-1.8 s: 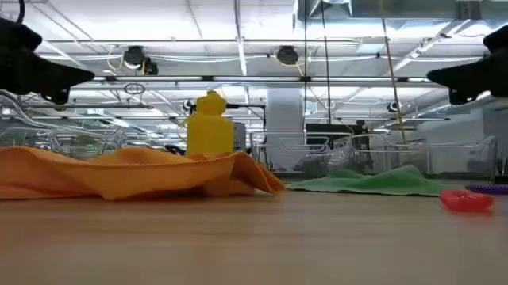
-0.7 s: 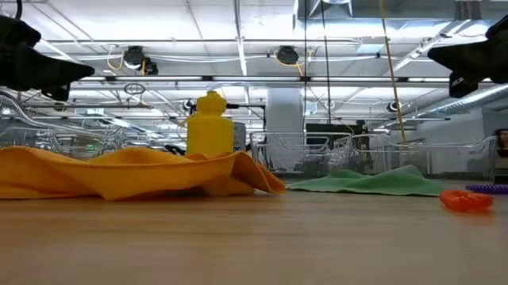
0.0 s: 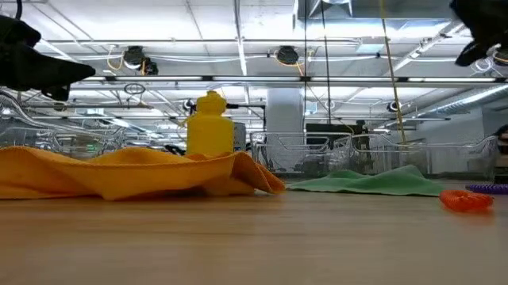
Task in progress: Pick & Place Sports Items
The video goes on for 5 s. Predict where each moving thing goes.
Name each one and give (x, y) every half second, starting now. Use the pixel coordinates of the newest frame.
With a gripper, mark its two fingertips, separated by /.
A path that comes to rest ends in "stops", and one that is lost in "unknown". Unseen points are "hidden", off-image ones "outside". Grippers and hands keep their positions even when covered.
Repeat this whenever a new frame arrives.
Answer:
left gripper: (95, 72)/(94, 74) (95, 72)/(94, 74) (95, 72)/(94, 74) (93, 62)/(95, 68) (91, 51)/(95, 58) (90, 39)/(95, 45) (100, 33)/(105, 38) outside outside outside outside
right gripper: (450, 5)/(454, 2) (425, 24)/(428, 20) (362, 19)/(366, 14) outside outside outside outside outside outside outside outside

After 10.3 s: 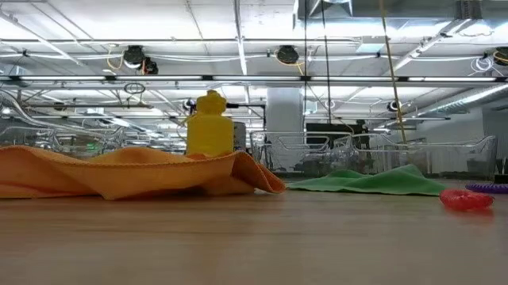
magenta water bottle: hidden hidden (450, 59) (389, 70) (366, 95) (386, 118) (391, 137) (383, 141) (379, 142) stops
right gripper: outside outside outside outside (376, 55)/(380, 53) (388, 79)/(392, 78) (389, 99)/(393, 98) (383, 104)/(387, 103) (377, 101)/(381, 98) (373, 93)/(374, 89) (368, 85)/(367, 80)

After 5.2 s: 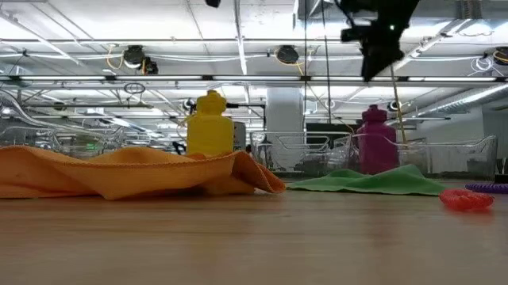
left gripper: outside outside (301, 2)/(295, 12) (312, 5)/(306, 16) (327, 9)/(320, 20) (342, 13)/(334, 25) (342, 14)/(335, 25) outside (260, 0)/(263, 1) outside outside
right gripper: (366, 82)/(364, 76) (370, 60)/(372, 55) (374, 39)/(379, 34) (390, 33)/(398, 27) (408, 31)/(420, 22) (427, 29)/(441, 18) (454, 15)/(469, 6) (432, 14)/(443, 7) (378, 38)/(386, 22) (378, 49)/(385, 42) (401, 66)/(399, 67)

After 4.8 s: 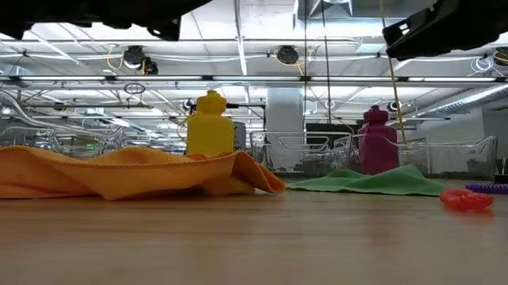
lime green coil ring: hidden hidden hidden hidden hidden hidden hidden hidden (364, 144) (343, 114) (359, 138)
green cloth: (371, 182) (371, 182) (371, 182) (371, 182) (372, 183) (373, 183) (389, 183) stops
left gripper: outside outside outside outside outside outside outside outside outside (265, 18)/(264, 27) (314, 59)/(310, 69)
right gripper: (387, 53)/(394, 55) (422, 85)/(408, 86) (457, 118)/(423, 117) (400, 135)/(382, 133) (380, 167)/(375, 164) (379, 175)/(377, 172) (392, 179)/(390, 176) (385, 176)/(383, 173) (366, 134)/(362, 131) (346, 101)/(343, 97) (335, 84)/(332, 80)

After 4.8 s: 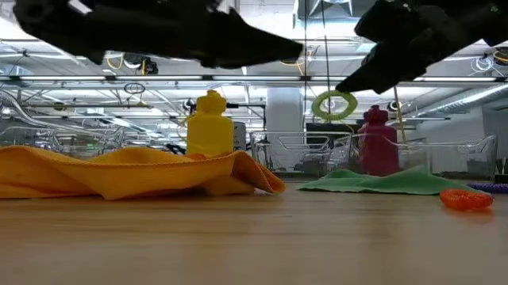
lime green coil ring: (334, 105) (395, 188) (404, 188) (404, 188) (404, 188) (407, 188) (397, 185) (365, 120) (349, 98) (336, 80) (322, 75)
left gripper: (303, 45)/(298, 58) (329, 80)/(327, 85) (325, 79)/(323, 85) (319, 55)/(316, 62) (317, 59)/(314, 66) (317, 58)/(314, 65) (317, 58)/(314, 65) (318, 58)/(315, 65) (318, 61)/(312, 73) (318, 61)/(310, 77) (319, 57)/(308, 74)
right gripper: (338, 91)/(335, 88) (329, 74)/(329, 69) (349, 95)/(344, 90) (401, 161)/(384, 158) (385, 182)/(362, 177) (401, 186)/(379, 184) (389, 181)/(374, 177) (356, 114)/(348, 110) (343, 91)/(338, 87) (331, 73)/(327, 69) (318, 69)/(316, 64)

